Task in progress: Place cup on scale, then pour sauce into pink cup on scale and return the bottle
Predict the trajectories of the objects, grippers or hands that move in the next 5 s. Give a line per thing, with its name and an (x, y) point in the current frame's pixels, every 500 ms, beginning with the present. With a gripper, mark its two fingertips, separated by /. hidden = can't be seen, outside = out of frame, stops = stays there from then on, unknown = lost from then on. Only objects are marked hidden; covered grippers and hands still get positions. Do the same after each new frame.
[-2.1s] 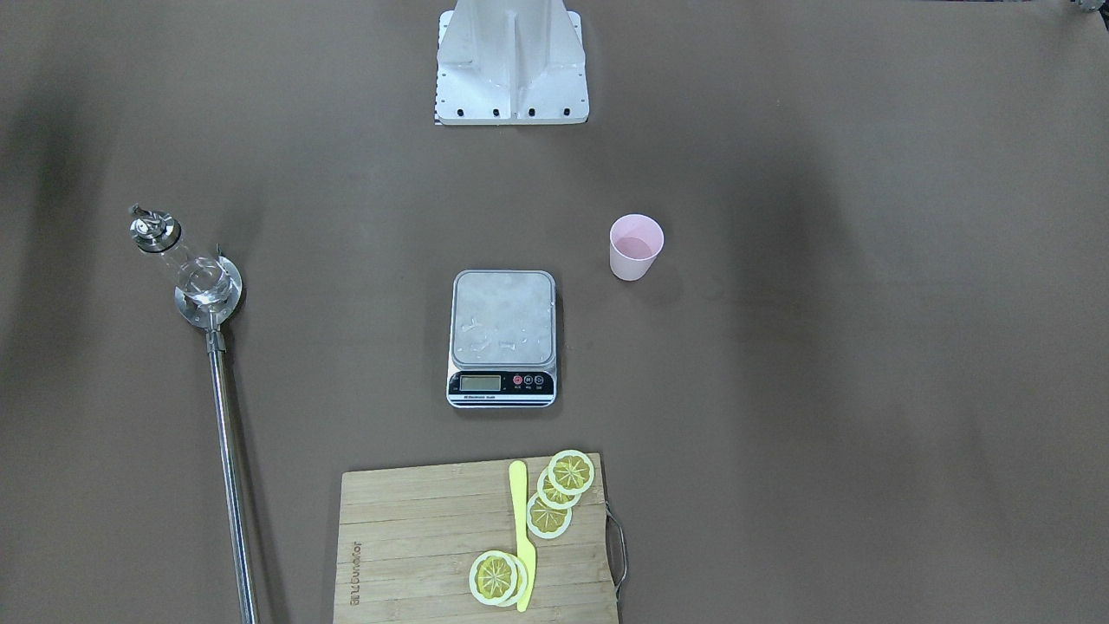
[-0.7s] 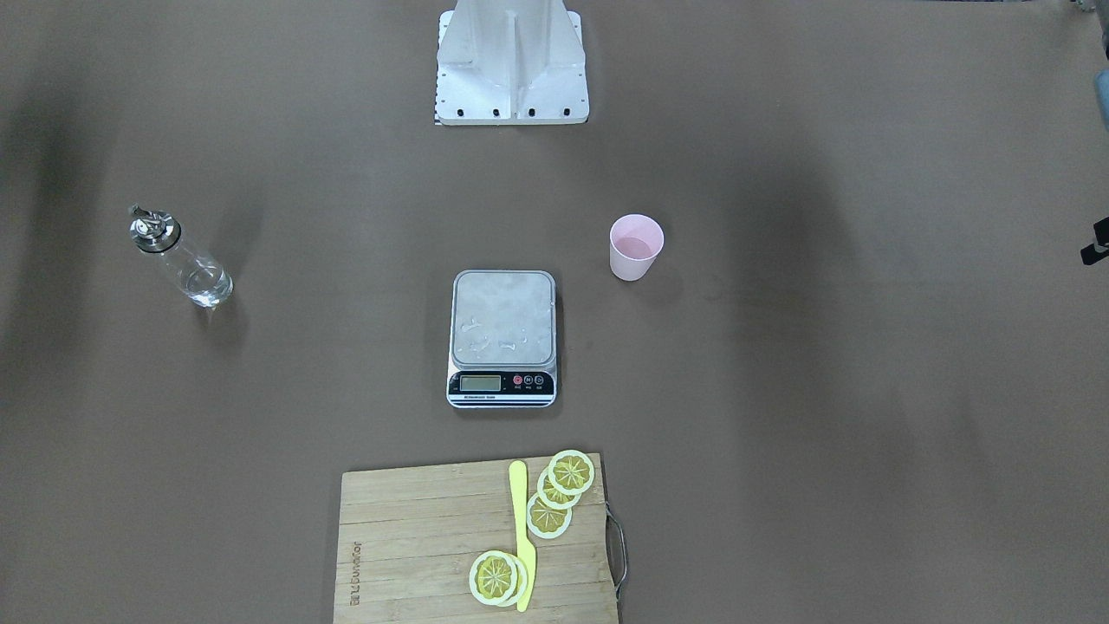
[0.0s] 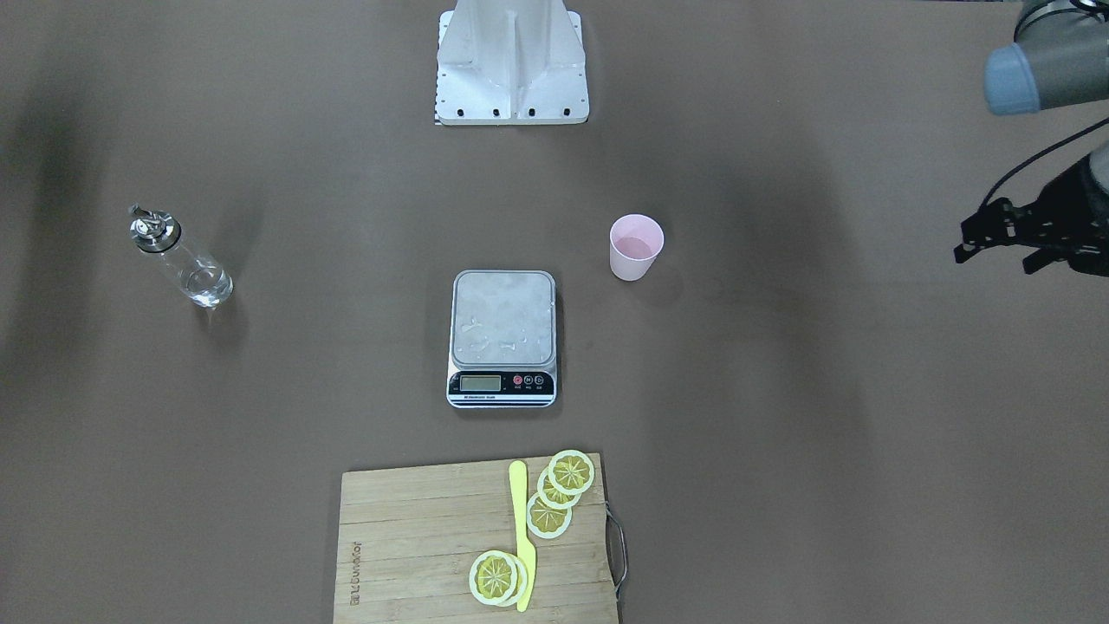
pink plastic cup: (636, 248) (636, 248) (636, 248) (636, 248) (637, 249) (617, 249) (565, 255) (532, 282) (510, 301) stops
robot's left gripper: (1025, 269)/(960, 258) (832, 233)/(773, 228) (728, 217)/(673, 215) (705, 231)/(651, 229) (690, 243)/(653, 242) (653, 239)/(651, 239) (581, 242)/(580, 242) (538, 268)/(537, 268) (541, 292)/(540, 293) (564, 302)/(535, 304) (679, 262)/(613, 263)

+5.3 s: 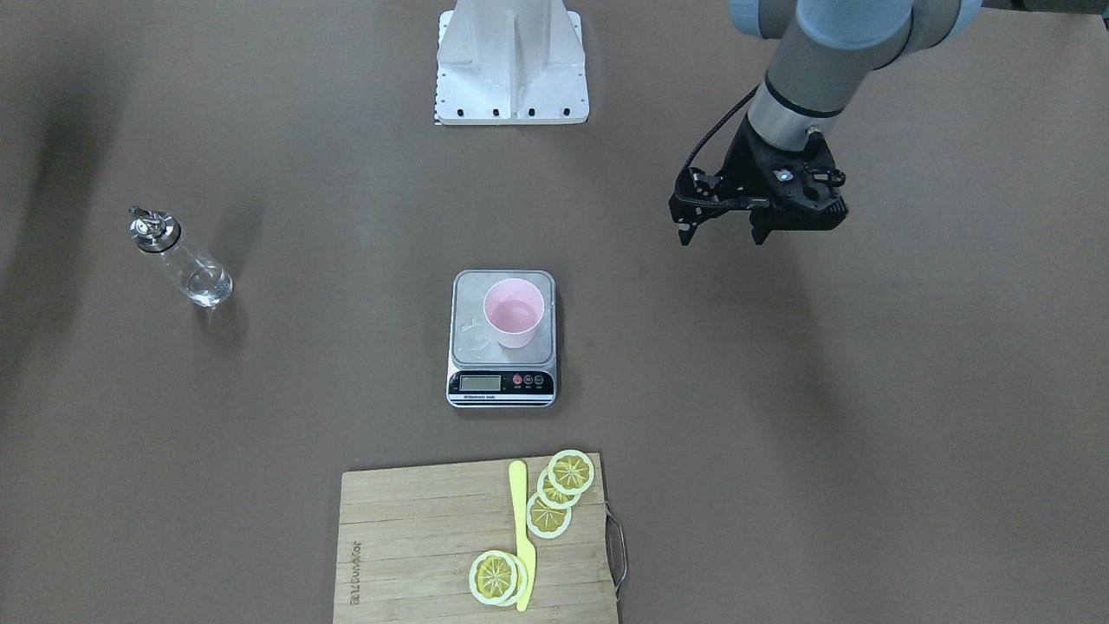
robot's left gripper: (755, 240)/(688, 240) (793, 244)/(724, 244) (803, 247)/(734, 250) stops
robot's right gripper: outside (9, 160)/outside (84, 183)/(39, 238) (115, 200)/(71, 255) (155, 211)/(117, 264) (162, 235)/(124, 287) (163, 230)/(125, 283) (192, 233)/(158, 285) (210, 240)/(177, 291) stops

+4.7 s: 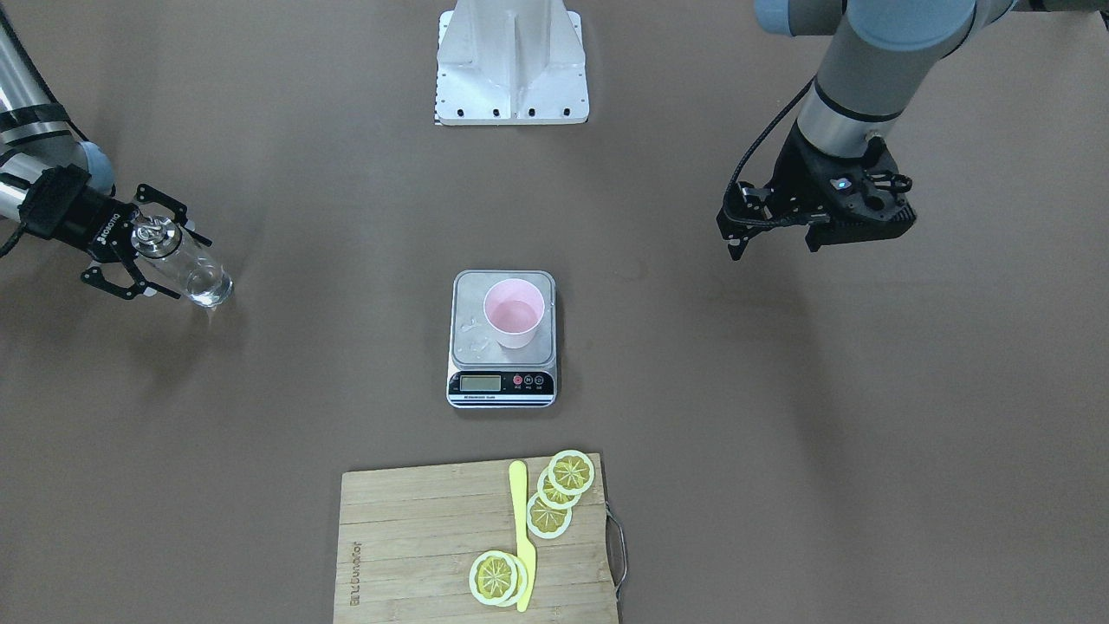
clear glass bottle with metal spout: (184, 262) (188, 259) (196, 258) (209, 262) (253, 261) (309, 257) (365, 253) (388, 261) (396, 275) (405, 289) (403, 289)
robot's left gripper: (807, 247)/(736, 254) (805, 244)/(733, 252) (804, 244)/(732, 252) (803, 244)/(731, 253) (816, 246)/(742, 253) (862, 265)/(785, 271) (898, 285)/(819, 291) (930, 300)/(848, 305) (970, 306)/(885, 306) (1072, 308)/(980, 298) (1100, 310)/(1009, 296)
robot's right gripper: (211, 249)/(181, 297) (214, 244)/(187, 289) (224, 247)/(201, 287) (239, 251)/(213, 292) (271, 272)/(241, 312) (337, 273)/(302, 310) (390, 265)/(353, 290) (400, 265)/(367, 285) (412, 290)/(379, 309) stops

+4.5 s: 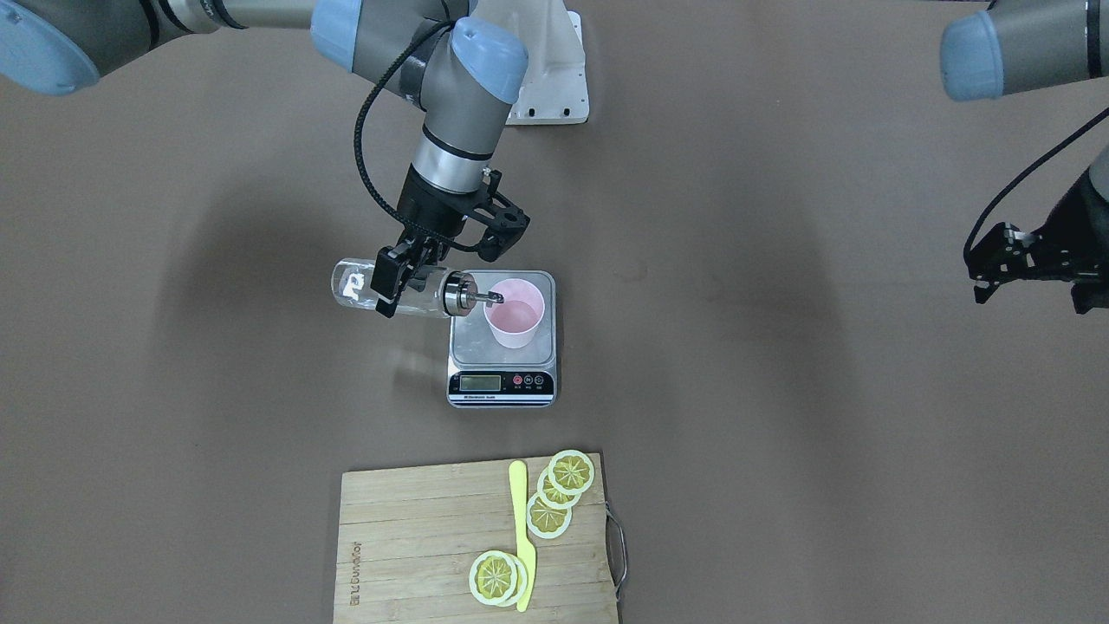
clear glass bottle with metal spout: (405, 289) (403, 289) (400, 288) (398, 288) (394, 288) (391, 288) (387, 289) (360, 296) (302, 310) (200, 320) (97, 333)
robot's left gripper: (1073, 308)/(981, 298) (1101, 310)/(1010, 296) outside/(1025, 293) outside/(1026, 295) outside/(1027, 296) stops
robot's right gripper: (411, 295)/(384, 316) (403, 292)/(381, 314) (394, 292)/(377, 316) (394, 291)/(385, 318) (384, 289)/(381, 319) (377, 288)/(377, 320) (377, 289)/(378, 321) (371, 290)/(359, 316) (345, 298)/(315, 326) (211, 330)/(162, 364) (131, 339)/(77, 371)

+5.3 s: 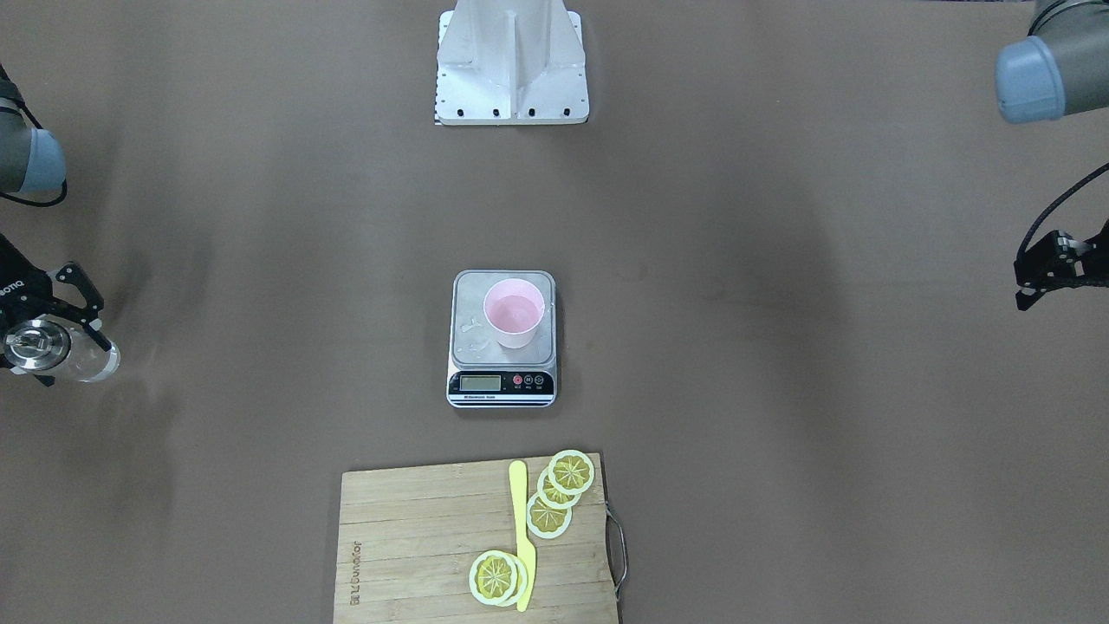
clear glass bottle with metal spout: (64, 350) (56, 345) (51, 341) (47, 336) (42, 332) (48, 327) (56, 322) (63, 318) stops
robot's left gripper: outside/(1023, 305) outside/(1023, 305) outside/(1023, 306) outside/(1023, 305) outside/(1022, 305) outside/(1022, 306) outside/(1022, 306) outside/(1021, 307) outside/(1021, 307) outside/(1020, 300) (1107, 292)/(1025, 282)
robot's right gripper: (104, 352)/(52, 383) (92, 345)/(43, 377) (81, 338)/(33, 370) (71, 331)/(23, 364) (73, 330)/(26, 362) (79, 329)/(34, 361) (87, 323)/(39, 358) (87, 295)/(28, 342) (22, 254)/outside outside outside

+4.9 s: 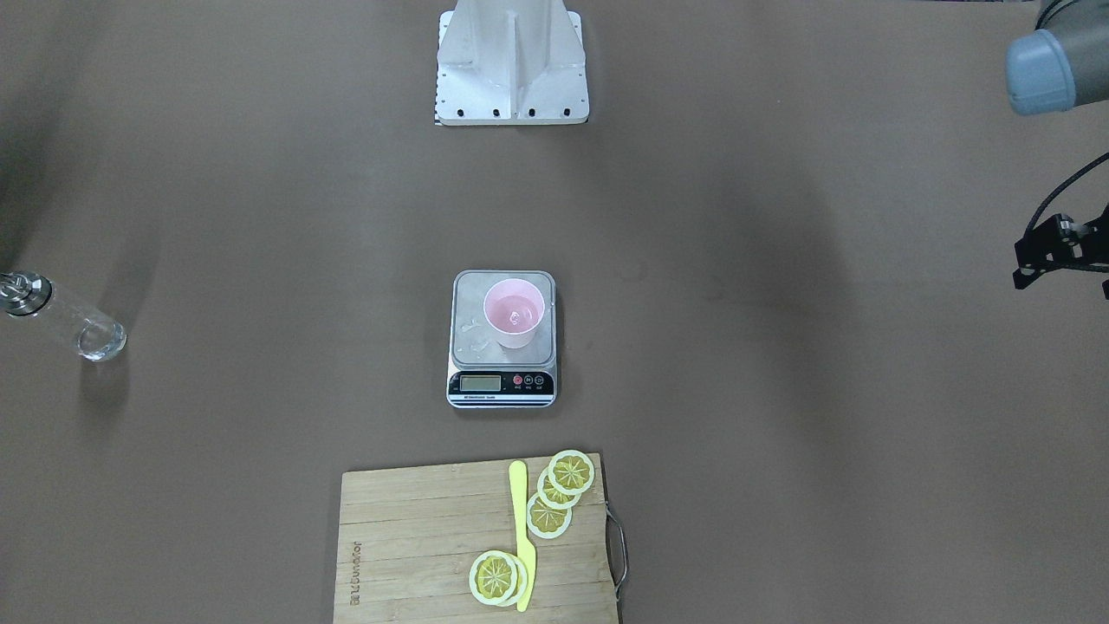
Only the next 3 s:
robot's left gripper: (1104, 295)/(1021, 284) outside/(1068, 285) outside outside outside outside outside

